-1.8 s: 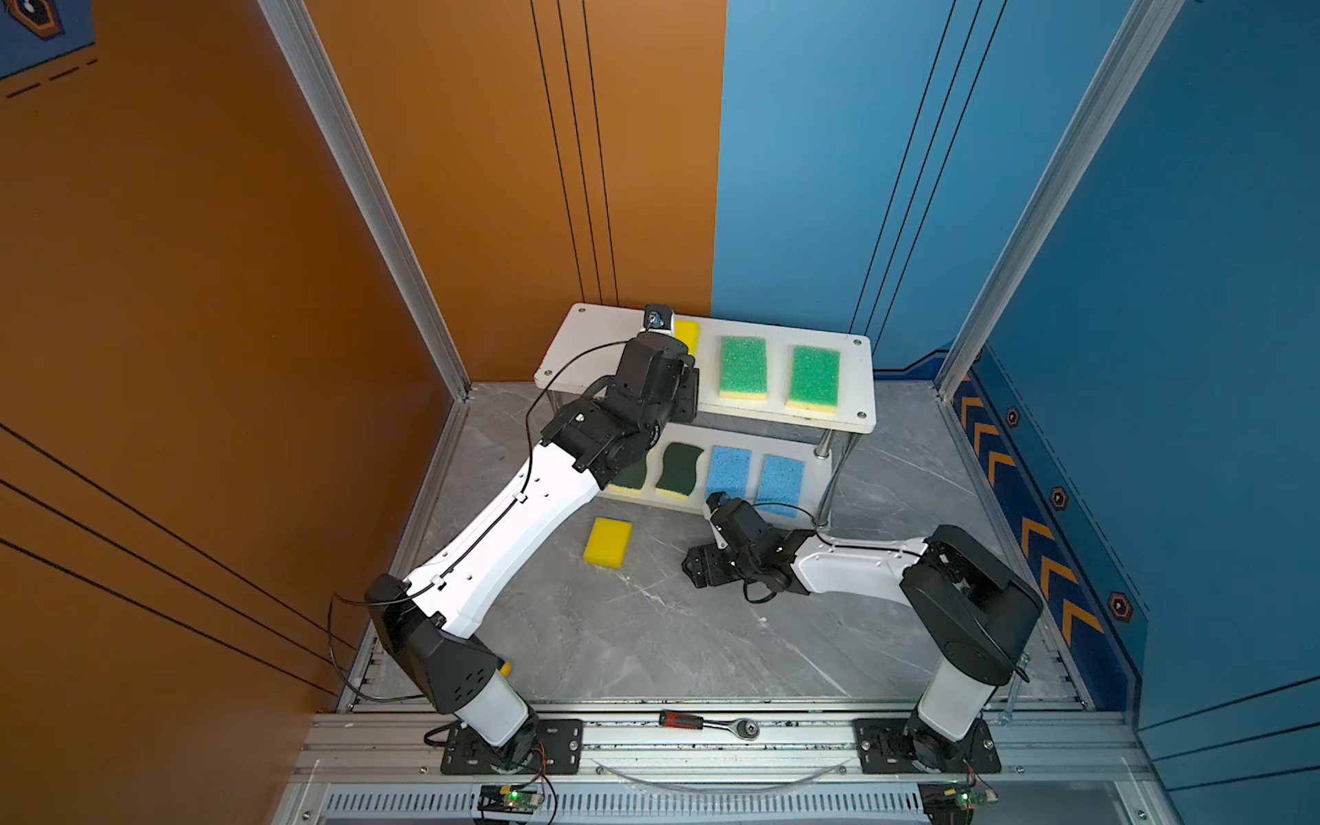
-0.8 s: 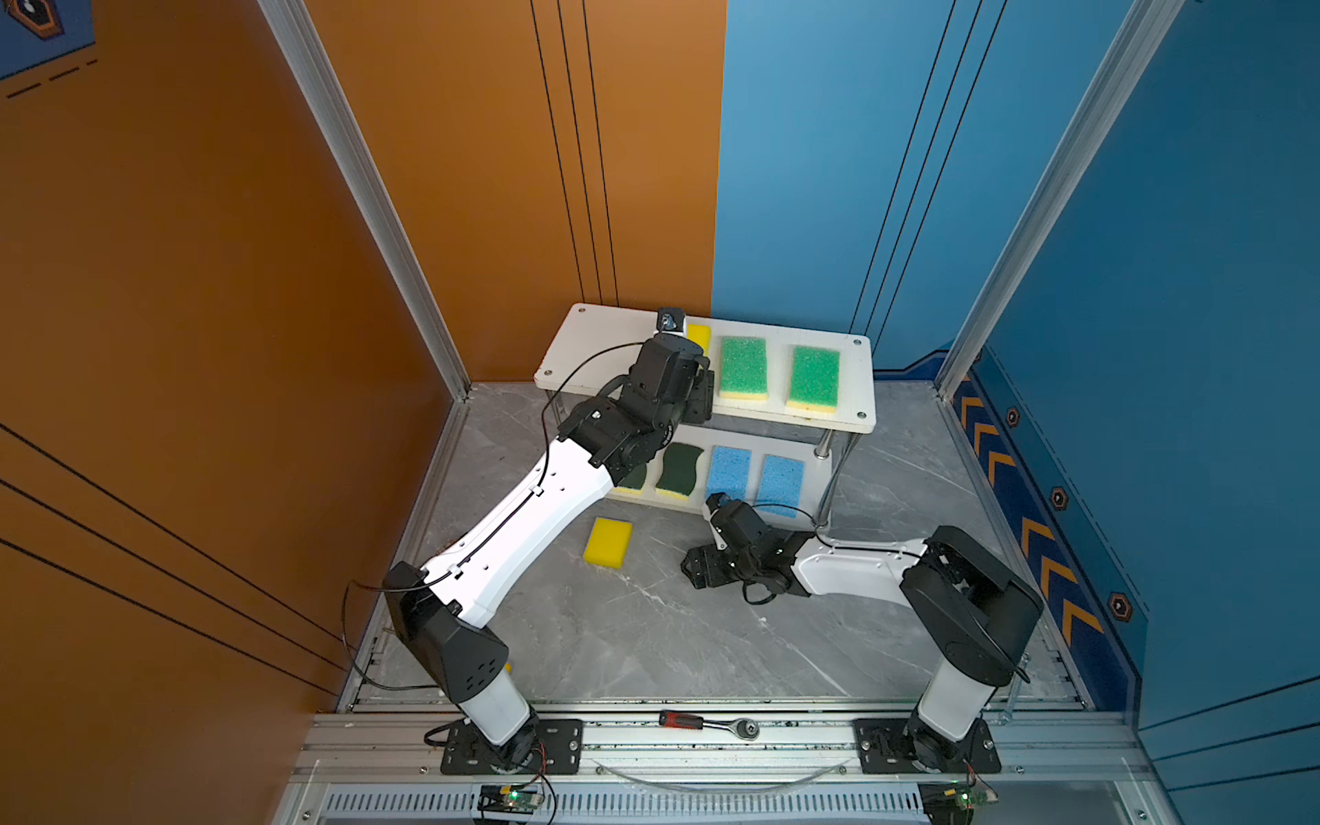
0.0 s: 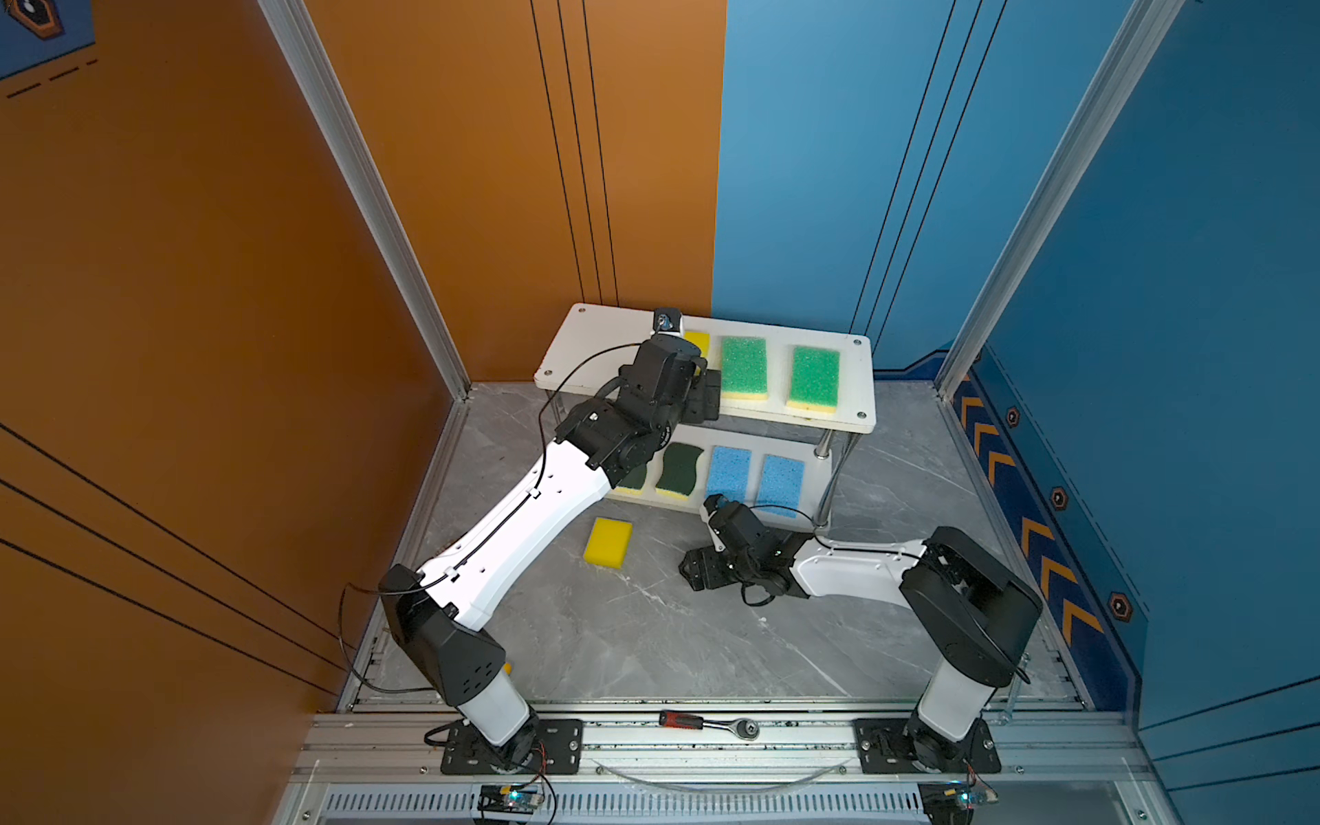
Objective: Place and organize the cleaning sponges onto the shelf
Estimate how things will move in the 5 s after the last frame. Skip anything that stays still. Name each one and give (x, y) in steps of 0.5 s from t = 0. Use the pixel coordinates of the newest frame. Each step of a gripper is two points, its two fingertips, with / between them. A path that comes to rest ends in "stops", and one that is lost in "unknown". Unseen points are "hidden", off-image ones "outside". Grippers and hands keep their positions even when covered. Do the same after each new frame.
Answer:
yellow sponge: (606, 542) (606, 542) (606, 542) (606, 542) (606, 542) (606, 542) (606, 542) (611, 538) (609, 524) (594, 499) (585, 433)
robot's left gripper: (653, 374)/(711, 378) (649, 370)/(710, 373) (624, 374)/(688, 378) (568, 510)/(627, 509) (557, 540)/(612, 540) (573, 545)/(623, 545) (586, 553)/(634, 554) (591, 547)/(637, 548) (608, 543)/(631, 543) (606, 519)/(631, 521) (564, 450)/(595, 453)
robot's right gripper: (682, 570)/(720, 560) (682, 569)/(720, 560) (683, 571)/(720, 562) (676, 568)/(714, 558) (672, 552)/(712, 542) (676, 551)/(718, 541) (685, 547)/(727, 538) (690, 551)/(732, 542) stops

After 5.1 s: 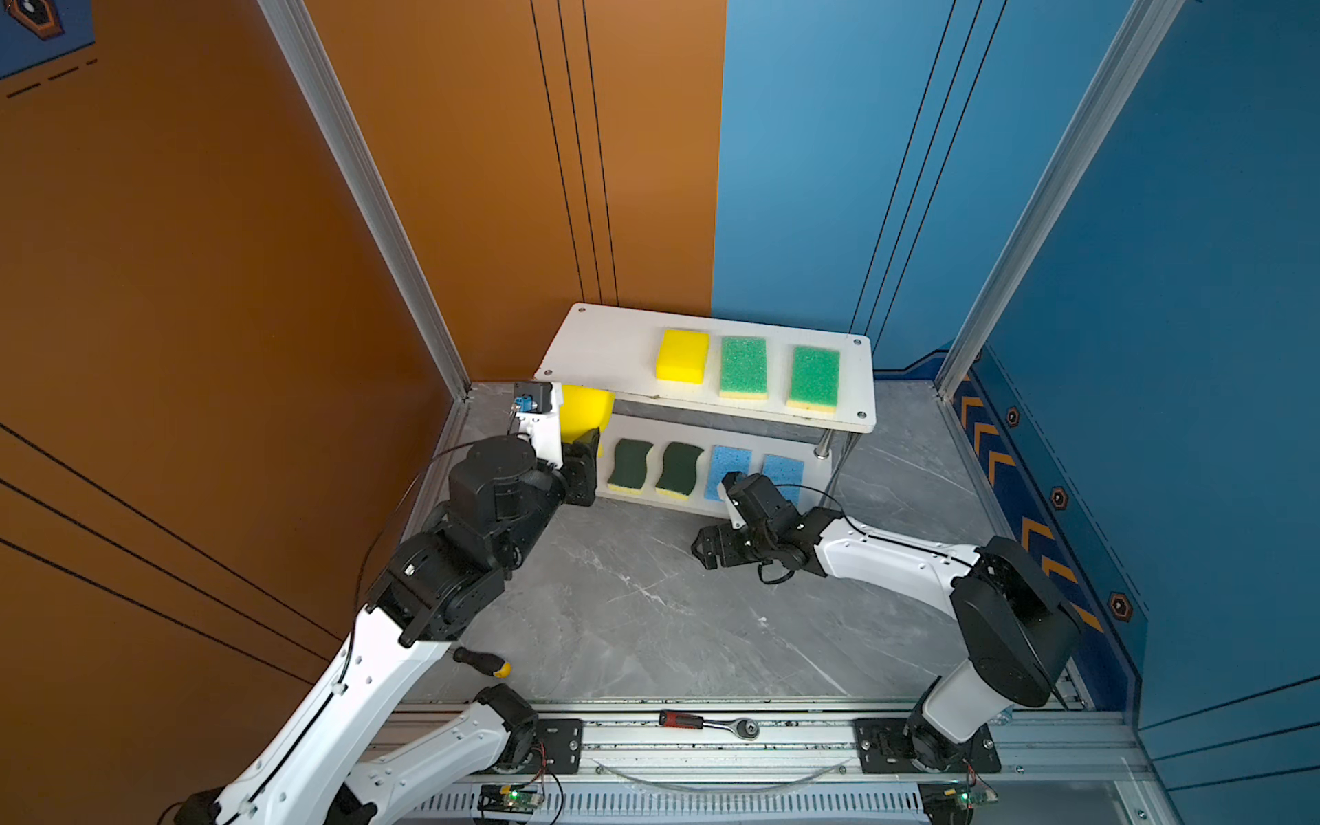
yellow sponge: (584, 415) (594, 332) (619, 332) (615, 332) (616, 335) (617, 338) (619, 342) stops
robot's left gripper: (568, 429)/(599, 433) (581, 348)/(610, 351) (605, 345)/(633, 346) (601, 346)/(630, 347) (602, 351)/(633, 351) (599, 352)/(635, 353) (598, 352)/(638, 353) (594, 354)/(642, 355) (585, 353)/(645, 353) (552, 412)/(611, 415) (503, 511)/(557, 506)
robot's right gripper: (695, 549)/(738, 542) (699, 548)/(741, 541) (704, 552)/(746, 545) (706, 551)/(748, 544) (707, 552)/(749, 546) (709, 550)/(751, 544) (709, 548)/(751, 542) (711, 540)/(754, 535) (714, 548)/(756, 535) (789, 498)/(836, 485) (875, 475)/(917, 489)

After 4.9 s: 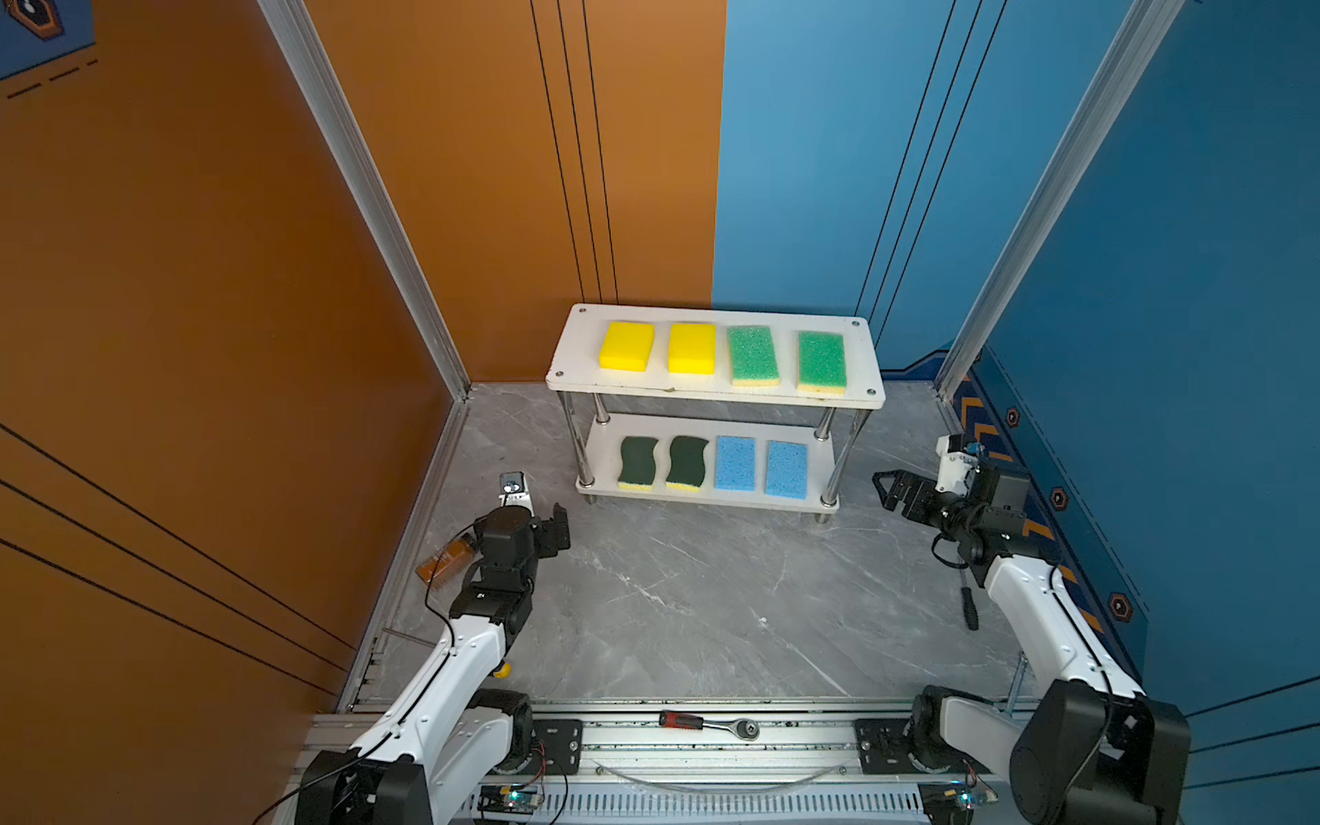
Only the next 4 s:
robot's right gripper: (876, 476)/(920, 490) (871, 470)/(911, 482) (869, 471)/(910, 482) (866, 482)/(907, 494) (863, 487)/(906, 497) (863, 495)/(908, 505) (847, 490)/(895, 494) stops

